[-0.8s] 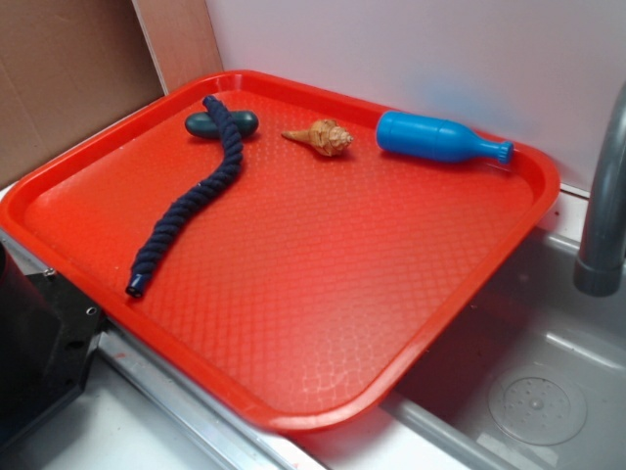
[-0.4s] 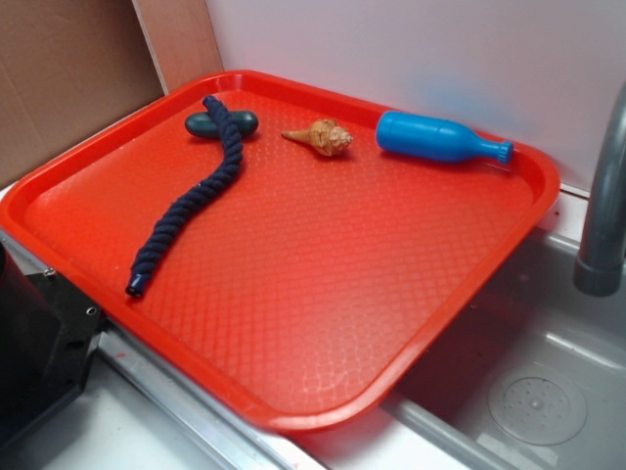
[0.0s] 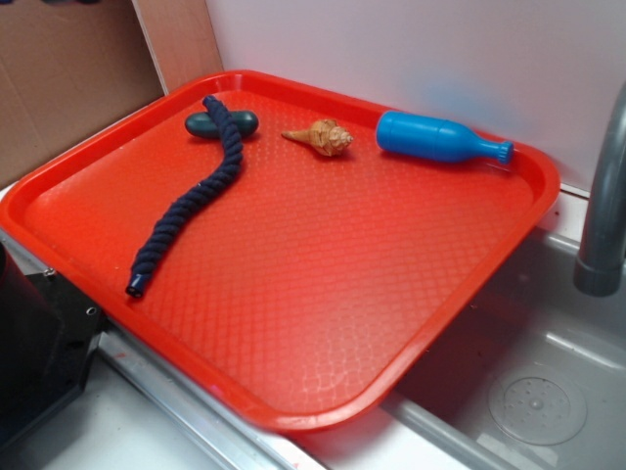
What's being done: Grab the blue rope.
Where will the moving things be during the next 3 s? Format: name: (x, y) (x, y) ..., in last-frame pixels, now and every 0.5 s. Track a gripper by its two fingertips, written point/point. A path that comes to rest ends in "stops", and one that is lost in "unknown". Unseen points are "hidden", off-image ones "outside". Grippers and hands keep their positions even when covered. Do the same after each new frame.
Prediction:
dark blue rope: (200, 195) (200, 195) (200, 195) (200, 195) (200, 195) (186, 190) (172, 185)
robot's right gripper: outside/(79, 0) (88, 42)/(167, 31) (158, 104)/(231, 94) (191, 148)/(259, 145) (200, 173)/(264, 172) (226, 173)/(259, 171) (205, 152)/(233, 153)

